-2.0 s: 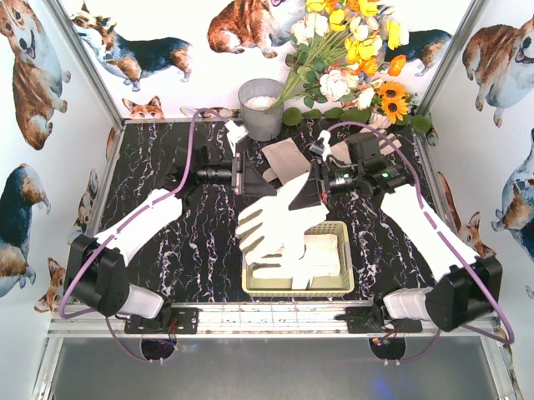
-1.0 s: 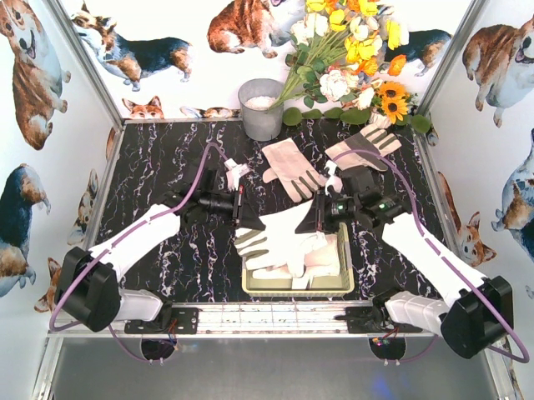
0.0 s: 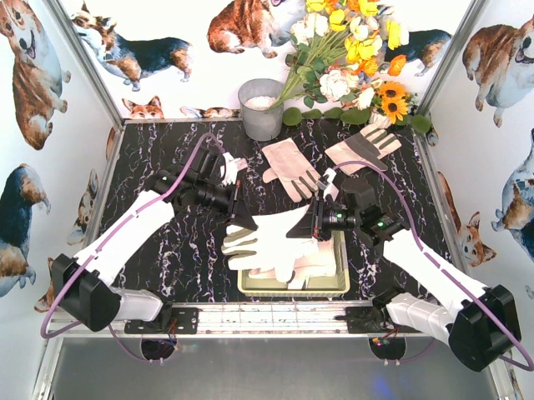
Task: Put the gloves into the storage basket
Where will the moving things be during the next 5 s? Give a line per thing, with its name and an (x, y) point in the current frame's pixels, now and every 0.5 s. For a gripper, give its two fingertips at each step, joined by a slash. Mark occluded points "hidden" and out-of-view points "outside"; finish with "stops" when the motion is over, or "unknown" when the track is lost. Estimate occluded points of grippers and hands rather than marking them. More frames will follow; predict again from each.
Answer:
white glove with olive finger sides: (272, 240) (275, 242) (282, 251) (291, 258) (294, 259) (293, 259) (293, 259) (292, 259) (289, 260) stops
robot's left gripper: (257, 226)/(257, 226) (260, 227)/(260, 227) (264, 229)/(264, 229) (263, 232)/(263, 232) (261, 223)/(269, 226) (275, 239)/(280, 241) (269, 247)/(273, 249) (268, 247)/(273, 249) (278, 242)/(283, 244) (270, 256)/(276, 257) (266, 254)/(276, 257)
robot's right gripper: (289, 236)/(289, 236) (292, 236)/(292, 236) (303, 247)/(304, 248) (312, 256)/(312, 256) (313, 259)/(313, 259) (312, 259)/(312, 259) (312, 256)/(319, 258) (321, 263)/(331, 265) (321, 267)/(326, 268) (317, 275)/(319, 275) (312, 268)/(324, 269)

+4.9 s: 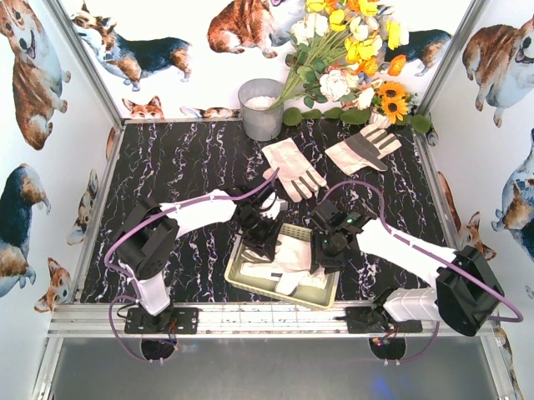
cream and grey work glove: (291, 169) (291, 169) (291, 169) (291, 169) (291, 169) (292, 169) (294, 168) (294, 168) (295, 173) (287, 162) (287, 180)
robot's left gripper: (267, 256)/(274, 258) (272, 228)/(286, 233) (247, 210)/(264, 212) (236, 192)/(254, 190) (251, 178)/(266, 173) (260, 174)/(271, 169) (269, 165)/(275, 159) (275, 151)/(278, 148) (276, 154)/(276, 154) (287, 134)/(287, 134) (294, 157)/(294, 157)
robot's right gripper: (312, 272)/(322, 272) (313, 257)/(325, 258) (306, 273)/(312, 273) (293, 255)/(309, 254) (310, 208)/(328, 211) (318, 191)/(336, 191) (321, 191)/(340, 192) (321, 189)/(339, 189) (325, 187)/(344, 187) (314, 177)/(338, 177) (310, 162)/(331, 158)

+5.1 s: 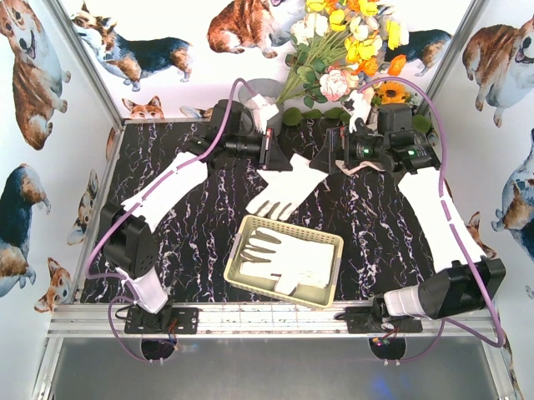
cream and grey work glove: (287, 188) (285, 193) (291, 185) (301, 168) (281, 191) (273, 193) (277, 181) (281, 182) (283, 188) stops
robot's left gripper: (294, 166)/(294, 166) (291, 177)/(291, 177) (282, 165)/(289, 168) (219, 141)/(238, 139) (202, 155)/(220, 150) (194, 156)/(211, 150) (194, 157)/(211, 150) (196, 158)/(213, 151) (203, 167)/(219, 159) (241, 173)/(257, 167) (258, 185)/(264, 182)
robot's right gripper: (309, 164)/(329, 156) (298, 179)/(310, 165) (296, 176)/(296, 176) (303, 153)/(303, 153) (281, 194)/(281, 194) (276, 189)/(276, 189) (288, 175)/(288, 175) (286, 176)/(286, 176) (275, 190)/(286, 178) (287, 174)/(304, 168) (325, 174)/(340, 182)

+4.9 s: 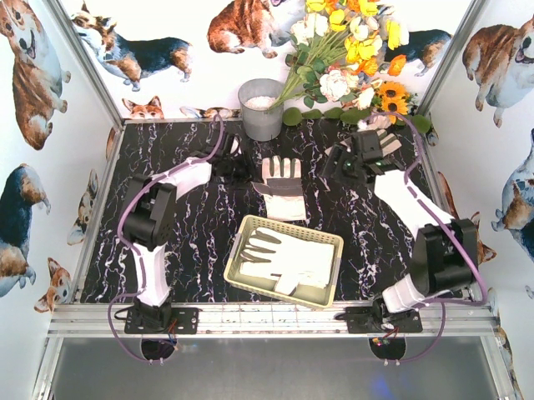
cream and grey work glove: (283, 188) (287, 183) (290, 179) stops
cream and grey work glove: (363, 150) (363, 150) (363, 150) (363, 150) (362, 149) (360, 156) (352, 170) (343, 184) (339, 191) (340, 190) (327, 174)
robot's left gripper: (255, 185)/(264, 181) (268, 176)/(268, 176) (256, 176)/(270, 169) (234, 158)/(253, 153) (225, 163)/(245, 158) (228, 161)/(248, 158) (250, 156)/(269, 157) (313, 163)/(329, 169) (335, 171)/(351, 180) (348, 179)/(348, 179) (330, 166)/(330, 166)
robot's right gripper: (321, 174)/(337, 180) (359, 176)/(370, 189) (376, 172)/(382, 186) (379, 167)/(382, 178) (380, 163)/(381, 166) (380, 166)/(380, 166) (372, 164)/(372, 164) (357, 172)/(357, 172) (353, 169)/(353, 169) (353, 168)/(353, 168) (349, 151)/(362, 164)

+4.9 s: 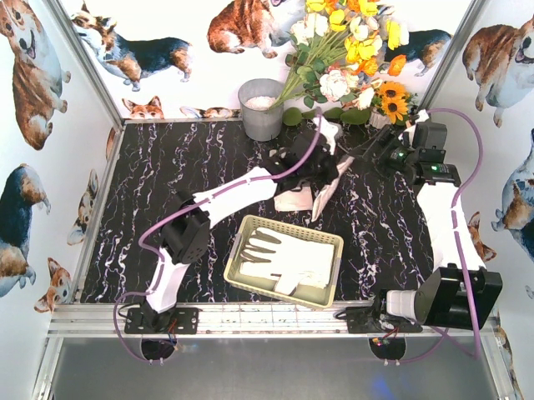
cream and grey work glove: (331, 181) (317, 155) (309, 135) (308, 126) (305, 138) (300, 149) (295, 160) (291, 168) (292, 176) (292, 180) (293, 181)
robot's left gripper: (339, 172)/(339, 172) (304, 138)/(304, 138) (305, 114)/(305, 114) (305, 106)/(305, 106) (293, 127)/(293, 127) (291, 148)/(291, 148) (285, 142)/(285, 142) (284, 168)/(285, 168) (276, 181)/(282, 176) (269, 181)/(275, 176) (266, 183)/(271, 180)
robot's right gripper: (350, 153)/(362, 165) (345, 149)/(355, 166) (335, 132)/(335, 154) (327, 128)/(320, 152) (322, 139)/(322, 139) (316, 154)/(316, 154) (302, 152)/(302, 152) (302, 171)/(302, 171) (302, 187)/(303, 187) (304, 186)/(312, 190) (304, 181)/(311, 184)

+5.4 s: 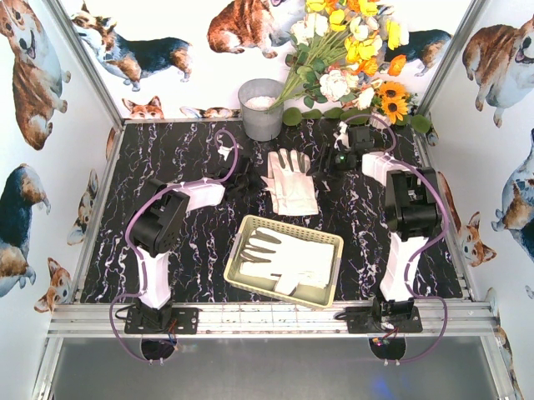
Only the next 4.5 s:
robot's left gripper: (265, 185)/(267, 184) (266, 183)/(266, 183) (262, 178)/(262, 178) (259, 175)/(259, 175) (258, 177)/(258, 177) (252, 179)/(259, 176) (256, 164)/(267, 160) (269, 179)/(276, 176) (268, 182)/(272, 181) (268, 183)/(271, 181)
robot's right gripper: (308, 174)/(315, 177) (310, 181)/(312, 182) (309, 178)/(309, 178) (307, 173)/(307, 173) (305, 172)/(305, 172) (303, 175)/(307, 177) (306, 169)/(314, 175) (304, 170)/(312, 177) (294, 177)/(301, 184) (287, 183)/(290, 185)

